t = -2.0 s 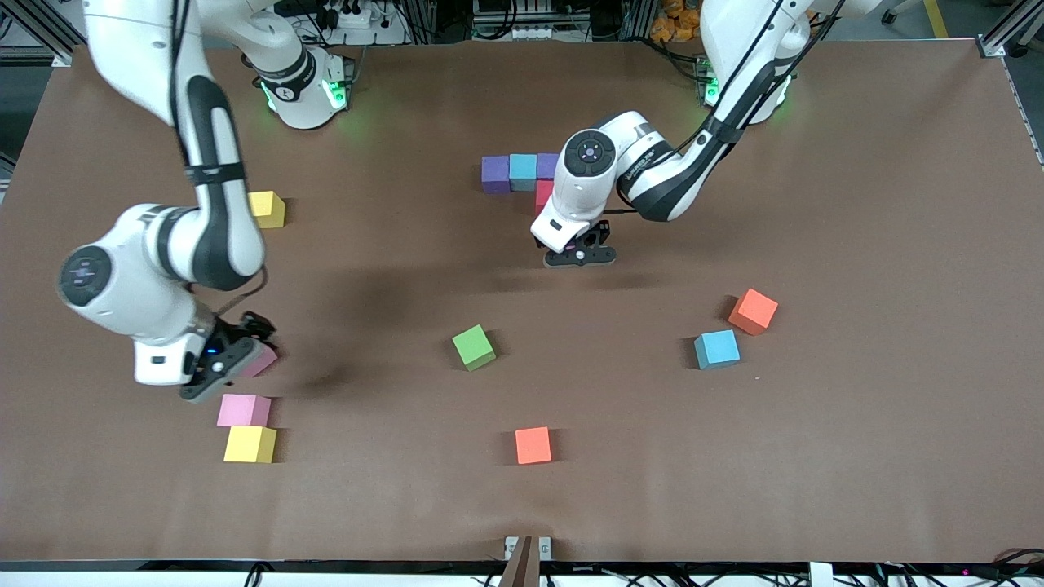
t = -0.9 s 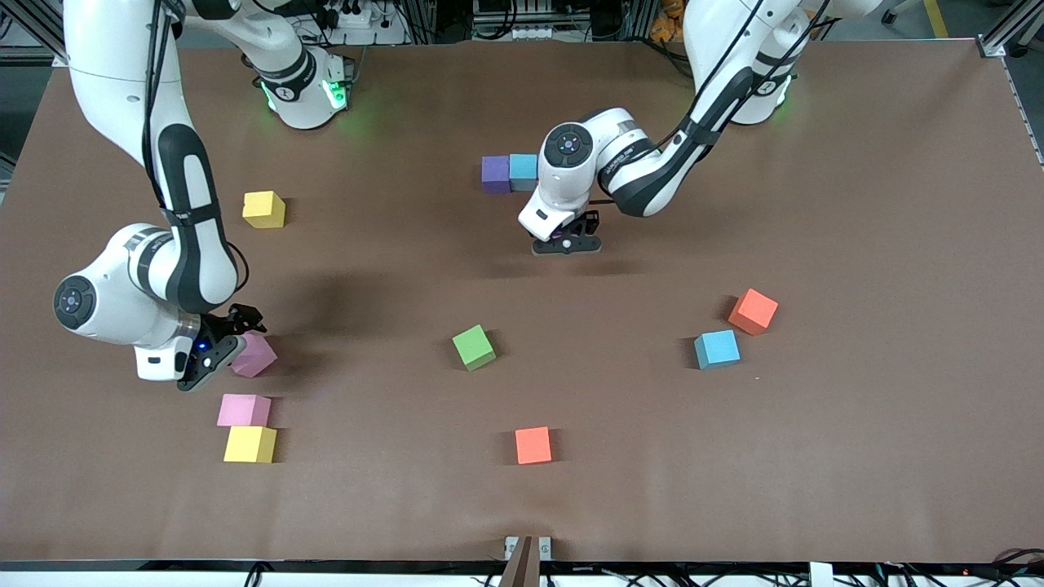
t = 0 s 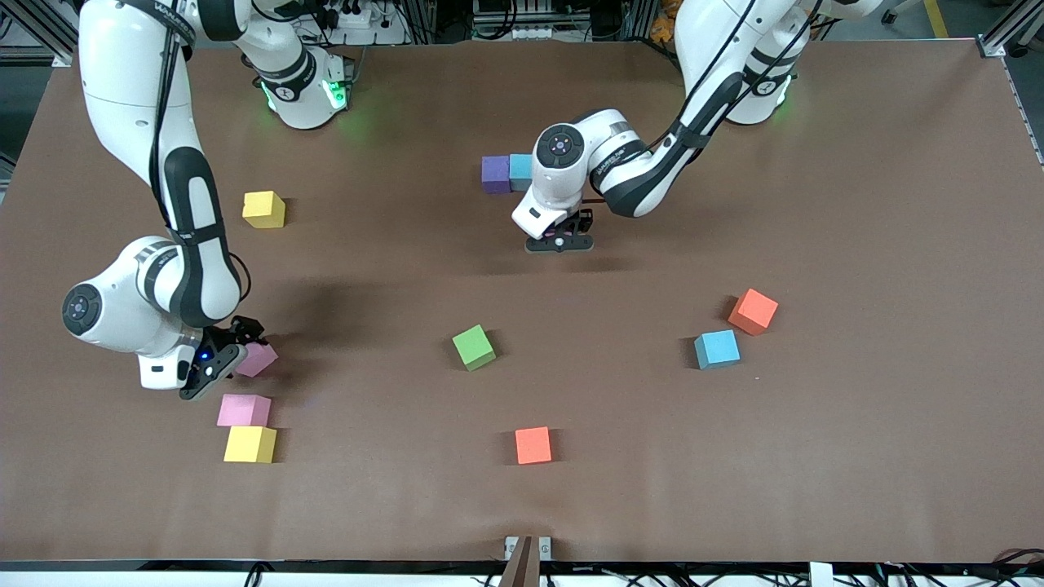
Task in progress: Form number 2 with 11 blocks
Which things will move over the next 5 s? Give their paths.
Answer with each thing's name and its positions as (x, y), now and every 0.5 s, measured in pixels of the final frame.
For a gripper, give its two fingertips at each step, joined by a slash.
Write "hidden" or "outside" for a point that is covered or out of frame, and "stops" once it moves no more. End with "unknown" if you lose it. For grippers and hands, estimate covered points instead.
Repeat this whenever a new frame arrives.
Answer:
pink block: (251, 357) (249, 357) (245, 360) (243, 360) (247, 359) (244, 359) (255, 356) (306, 348) (358, 336) (397, 324) (435, 311)
robot's left gripper: (540, 236)/(567, 235) (539, 234)/(566, 233) (539, 232)/(565, 232) (539, 232)/(565, 231) (538, 231)/(564, 230) (538, 231)/(564, 229) (536, 229)/(563, 228) (533, 229)/(566, 227) (530, 228)/(570, 226) (529, 232)/(571, 228) (549, 251)/(594, 245)
robot's right gripper: (231, 372)/(264, 342) (228, 377)/(260, 346) (225, 375)/(254, 347) (230, 371)/(250, 352) (238, 370)/(257, 350) (230, 371)/(250, 350) (238, 369)/(259, 347) (300, 360)/(318, 336) (346, 349)/(361, 322) (388, 337)/(400, 309) (433, 323)/(443, 296)

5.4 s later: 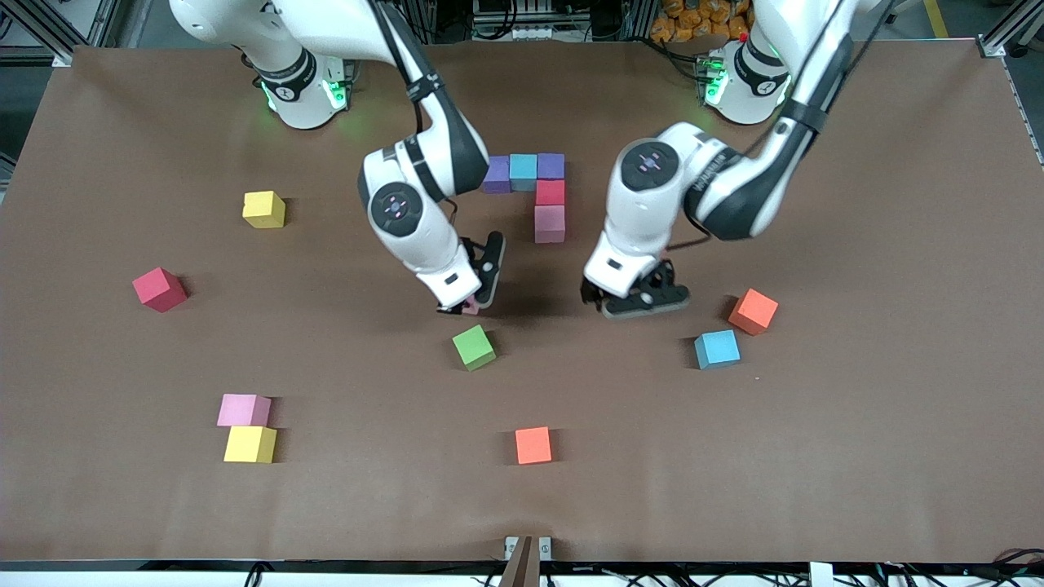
pink block: (467, 300) (490, 268) (506, 249) (514, 238) (518, 231) (520, 228) stops
robot's left gripper: (598, 307)/(645, 298) (606, 359)/(652, 347) (658, 385)/(706, 377) (696, 370)/(743, 363) (692, 351)/(737, 343) (691, 345)/(735, 337) (697, 343)/(741, 336) (695, 342)/(739, 336) (695, 344)/(738, 339) (692, 346)/(734, 342) (694, 346)/(722, 345)
robot's right gripper: (465, 303)/(471, 277) (494, 272)/(498, 248) (508, 254)/(513, 230) (516, 243)/(521, 220) (521, 236)/(526, 214) (524, 234)/(528, 211) (525, 234)/(532, 202) (525, 234)/(533, 198) (527, 224)/(536, 187) (511, 236)/(524, 197) (428, 301)/(454, 263)

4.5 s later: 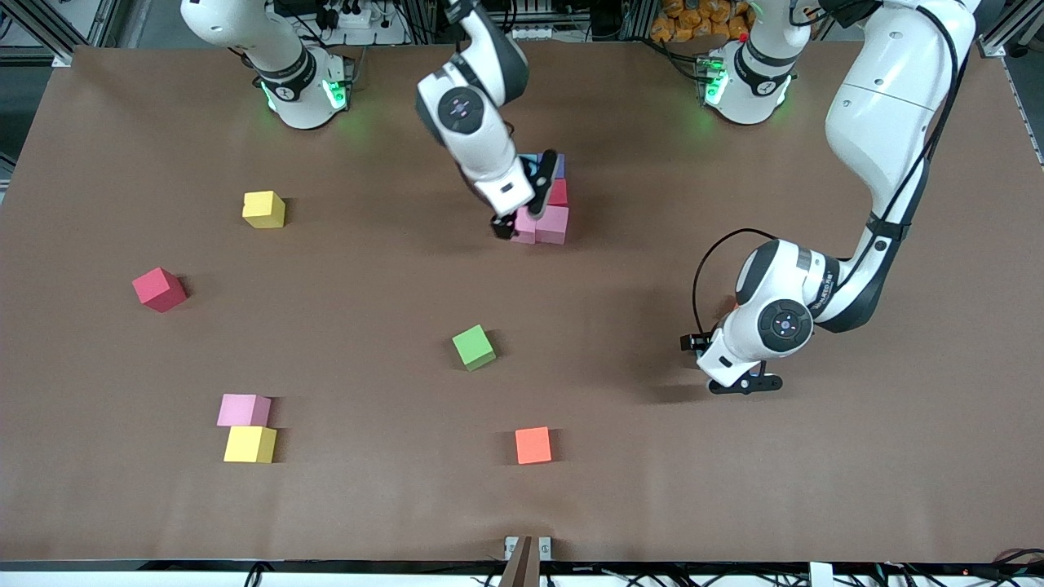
light blue block: hidden hidden (669, 344) (587, 297) (553, 268) (521, 240) (501, 221) (490, 212) (481, 202) stops
robot's left gripper: (692, 346)/(734, 342) (695, 346)/(723, 345) (657, 342)/(685, 346) (572, 291)/(598, 304) (525, 238)/(547, 255) (520, 222)/(533, 245) (506, 206)/(514, 230) (496, 198)/(502, 222) (487, 187)/(493, 211) stops
robot's right gripper: (515, 232)/(527, 194) (435, 297)/(461, 259) (334, 344)/(369, 309) (232, 372)/(277, 343) (188, 372)/(233, 348) (170, 354)/(212, 332) (128, 336)/(167, 311) (129, 313)/(164, 288) (131, 299)/(165, 276) stops

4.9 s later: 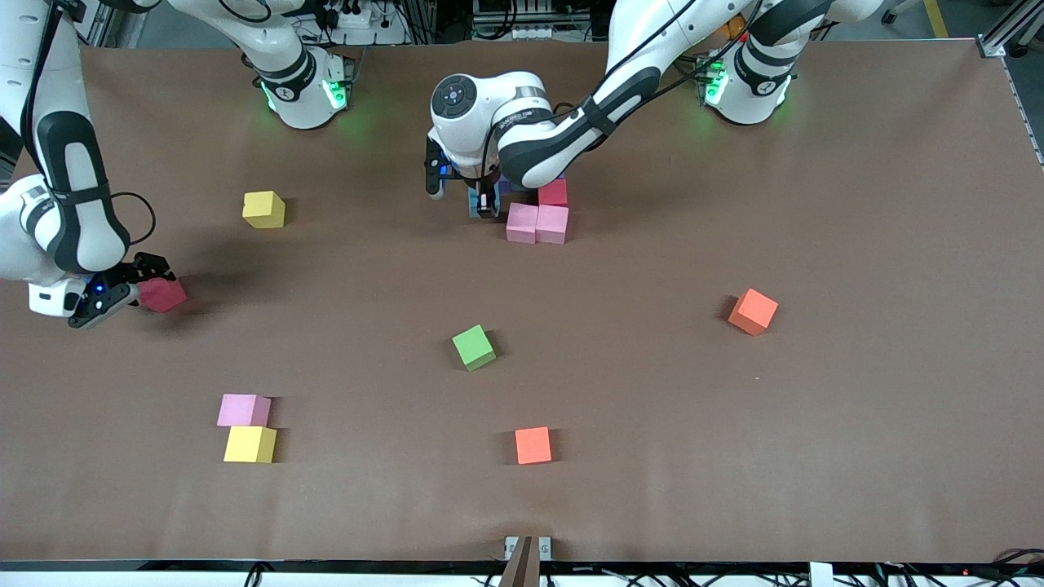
light blue block: (483, 199) (490, 205) (493, 206) (498, 214) (501, 219) stops
red block: (160, 292) (160, 292) (160, 294) (162, 306) (170, 329) (196, 345) (221, 360) (252, 365) (287, 362) (322, 358) (333, 357)
robot's left gripper: (490, 187)/(491, 211) (499, 195)/(497, 218) (502, 196)/(498, 220) (509, 206)/(506, 229) (511, 206)/(507, 229) (510, 210)/(507, 233) (509, 211)/(508, 234) (508, 212)/(507, 235) (507, 215)/(506, 238) (508, 217)/(506, 240) (507, 209)/(505, 245)
robot's right gripper: (138, 300)/(172, 277) (141, 300)/(173, 279) (149, 298)/(169, 285) (151, 311)/(170, 297) (153, 333)/(174, 319) (164, 359)/(186, 344) (196, 370)/(219, 358) (248, 372)/(273, 363) (297, 365)/(322, 359) (320, 359)/(345, 354) (320, 359)/(345, 355)

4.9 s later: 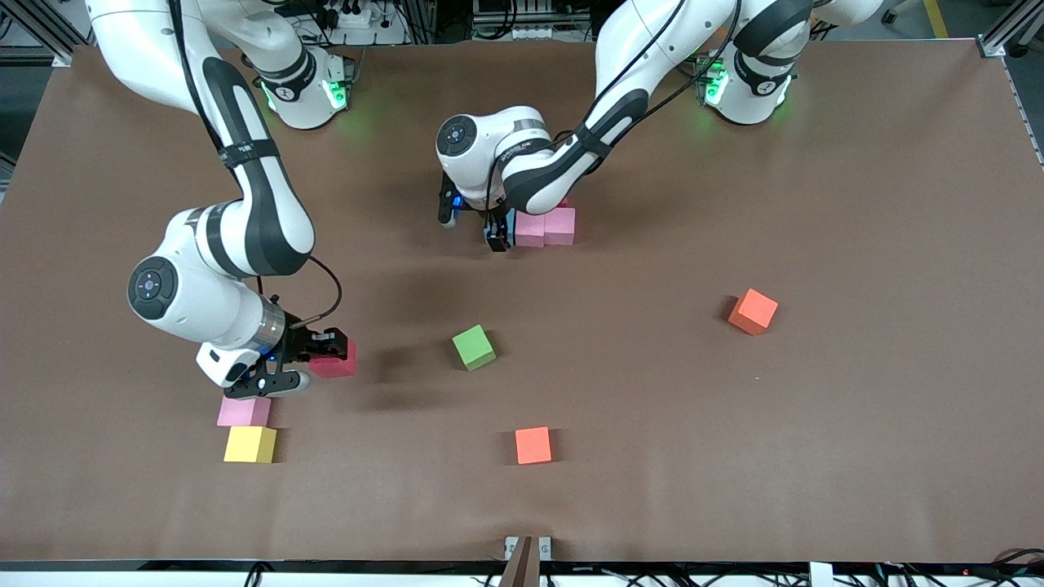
red block: (333, 357) (333, 357) (333, 357) (333, 357) (336, 357) (367, 344) (413, 324) (459, 303) (483, 285) (492, 269) (498, 258)
robot's left gripper: (507, 210)/(505, 244) (505, 208)/(506, 244) (498, 202)/(498, 238) (494, 199)/(494, 236) (493, 199)/(494, 236) (556, 256)/(580, 298) (709, 325)/(757, 359) (759, 311)/(814, 338) (766, 309)/(815, 330) (736, 302)/(781, 324) (732, 302)/(775, 323)
robot's right gripper: (320, 359)/(345, 355) (319, 359)/(345, 355) (319, 360)/(345, 355) (319, 360)/(345, 355) (319, 360)/(344, 357) (353, 349)/(378, 348) (415, 326)/(441, 325) (455, 303)/(479, 302) (476, 282)/(499, 280) (483, 264)/(506, 262) (486, 256)/(508, 254)

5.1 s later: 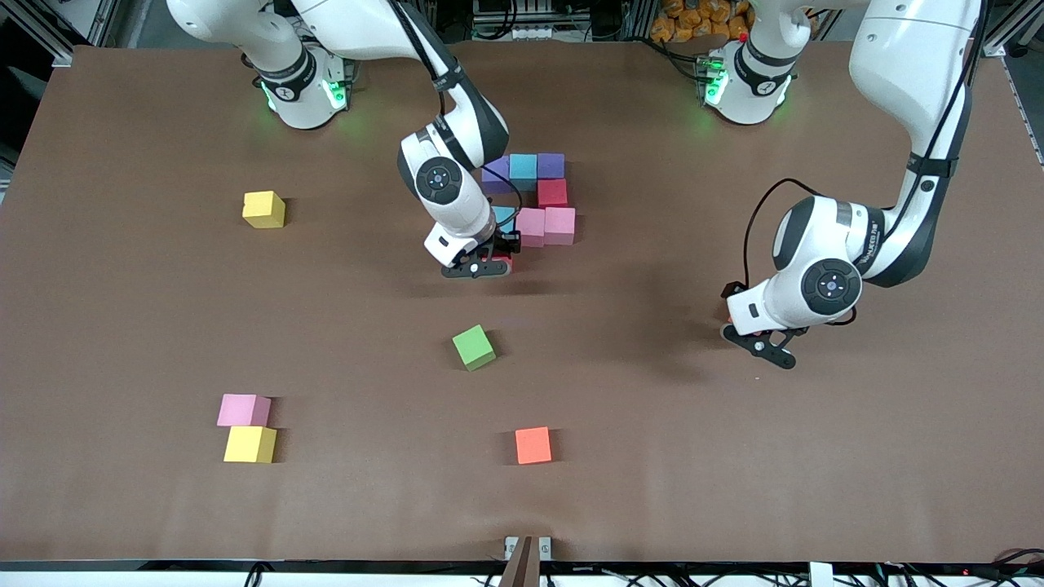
orange block: (754, 311) (754, 311) (754, 311) (754, 311) (754, 311) (755, 315) (753, 322) (706, 326) (642, 328) (574, 322) hidden
robot's left gripper: (734, 303)/(776, 323) (737, 309)/(778, 329) (737, 306)/(778, 325) (740, 305)/(781, 323) (740, 305)/(781, 323) (746, 308)/(773, 321) (751, 317)/(776, 328) (704, 324)/(731, 335) (627, 320)/(655, 326) (556, 315)/(583, 315) (510, 297)/(535, 293)
robot's right gripper: (486, 256)/(509, 254) (488, 254)/(510, 253) (488, 254)/(510, 253) (484, 252)/(513, 250) (478, 252)/(517, 251) (465, 262)/(506, 262) (391, 309)/(435, 312) (288, 354)/(335, 347) (212, 372)/(259, 368) (177, 396)/(224, 394) (194, 414)/(239, 414)

